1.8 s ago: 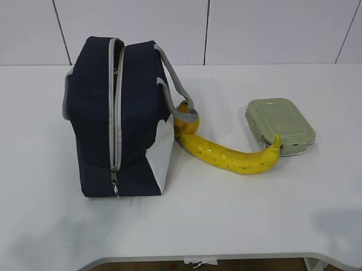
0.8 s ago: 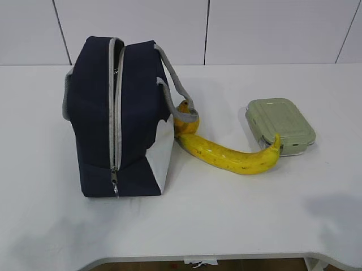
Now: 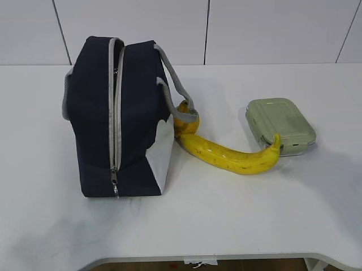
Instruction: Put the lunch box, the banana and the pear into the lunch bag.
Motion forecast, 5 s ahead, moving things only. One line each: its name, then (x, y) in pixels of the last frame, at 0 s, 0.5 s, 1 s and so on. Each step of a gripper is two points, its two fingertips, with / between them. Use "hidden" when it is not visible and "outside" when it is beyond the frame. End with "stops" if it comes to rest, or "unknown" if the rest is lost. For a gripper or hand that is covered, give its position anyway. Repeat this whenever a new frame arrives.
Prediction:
robot's right gripper: outside outside (348, 94)/outside (319, 95)/(330, 105) (312, 92)/(324, 104) (308, 95)/(323, 108) (302, 109)/(314, 121) (289, 113)/(301, 125) (287, 118)/(298, 129) (287, 117)/(295, 126) (287, 116)/(295, 125)

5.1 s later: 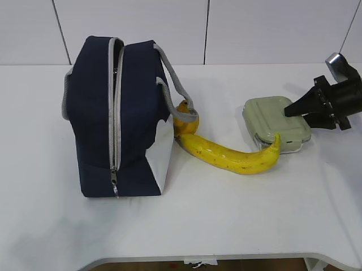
navy lunch bag: (120, 117) (120, 117) (120, 117) (120, 117) (120, 117) (120, 117) (120, 117) (117, 117) (112, 119) stops
green-lidded lunch box: (277, 124) (279, 122) (288, 110) (292, 81) (284, 58) (247, 43) (197, 33) (190, 14) (177, 16) (131, 29) (116, 46)
robot's left gripper: outside outside outside outside outside (10, 68)/(30, 56) (64, 62)/(81, 49) (73, 84)/(74, 83) (55, 94)/(56, 94) (55, 95)/(55, 95) (61, 92)/(61, 92)
robot's right gripper: (287, 116)/(295, 126) (289, 113)/(297, 124) (298, 99)/(308, 110) (303, 68)/(311, 80) (300, 44)/(308, 58) (260, 28)/(267, 44) (212, 17)/(220, 36) outside/(212, 11) outside/(201, 13) outside/(158, 21) (129, 28)/(142, 44)

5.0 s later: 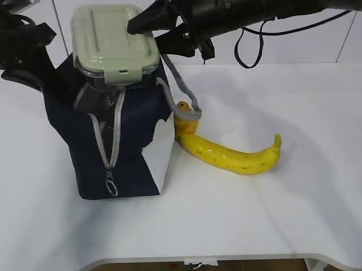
navy lunch bag: (114, 119) (117, 112) (116, 113) (114, 113) (113, 113) (113, 114) (113, 115) (114, 114) (111, 113) stops
green-lidded lunch box: (115, 47) (134, 82) (126, 96) (117, 102) (113, 103) (113, 111) (113, 120) (113, 123) (112, 126) stops
robot's left gripper: (61, 92)/(62, 92) (70, 72)/(70, 72) (73, 73)/(73, 72) (74, 75)/(74, 75) (74, 75)/(74, 75) (74, 75)/(74, 75) (74, 75)/(74, 75) (74, 75)/(74, 75) (68, 78)/(68, 78) stops
robot's right gripper: (130, 28)/(143, 45) (144, 69)/(157, 80) (138, 75)/(152, 85) (127, 89)/(140, 98) (119, 94)/(132, 104) (120, 104)/(133, 114) (119, 105)/(135, 117) (126, 93)/(147, 101) (146, 59)/(169, 62) (195, 61)/(221, 58) (248, 95)/(273, 83)

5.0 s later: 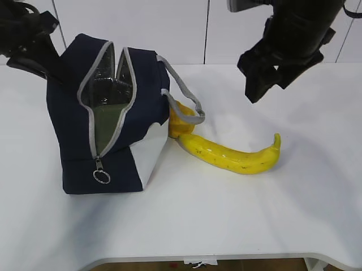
yellow banana: (231, 156) (231, 156) (231, 156) (231, 156) (231, 156) (231, 156) (230, 156) (230, 150) (228, 141) (228, 132) (253, 143)
robot's right gripper: (251, 98)/(277, 86) (266, 131)/(291, 117) (269, 146)/(293, 133) (260, 155)/(285, 143) (257, 156)/(280, 146) (259, 158)/(281, 148) (266, 158)/(278, 152) (268, 158)/(277, 154) (262, 142)/(270, 140) (269, 131)/(278, 128) (294, 140)/(304, 137)

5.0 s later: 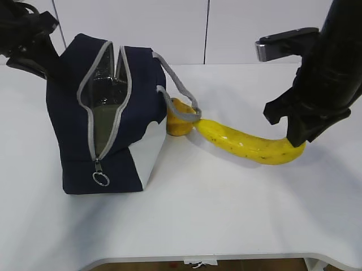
navy lunch bag: (107, 113) (108, 113) (109, 113) (110, 112) (111, 112) (112, 111) (114, 111) (116, 111) (112, 112) (109, 113) (106, 113)
green-lidded lunch box: (109, 126) (109, 126) (109, 126) (111, 126) (111, 126) (113, 125) (115, 125) (117, 126) (113, 127) (108, 127) (106, 128)
yellow banana: (251, 145) (277, 126) (259, 100) (193, 65) (135, 52) (124, 61) (123, 71) (123, 108) (120, 107) (117, 106) (116, 105)
robot's left gripper: (65, 80)/(66, 79) (68, 78)/(68, 78) (70, 77)/(70, 77) (72, 76)/(73, 76) (73, 75)/(74, 75) (74, 75)/(74, 74) (77, 72)/(78, 72) (78, 72)/(79, 71) (76, 73)/(76, 73) (69, 78)/(69, 78) (65, 80)/(65, 80)
robot's right gripper: (291, 141)/(301, 138) (328, 118)/(337, 113) (313, 102)/(324, 99) (224, 73)/(233, 76) (159, 67)/(166, 75) (150, 76)/(157, 83) (141, 87)/(148, 95) (130, 90)/(153, 111) (128, 83)/(154, 99) (173, 56)/(201, 59) (207, 41)/(235, 36)

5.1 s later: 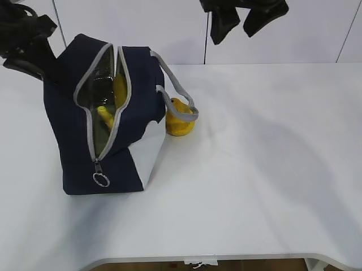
navy lunch bag: (106, 113) (102, 113) (98, 113) stops
robot's left gripper: (62, 81)/(63, 81) (44, 87)/(45, 87) (34, 88)/(35, 87) stops
robot's right gripper: (217, 39)/(246, 33) (236, 39)/(265, 31) (230, 75)/(256, 67) (208, 104)/(233, 100) (189, 101)/(213, 100) (185, 85)/(208, 84) (185, 79)/(207, 77) (165, 86)/(186, 86) (164, 92)/(185, 90) (167, 104)/(188, 101) (166, 108)/(186, 105)

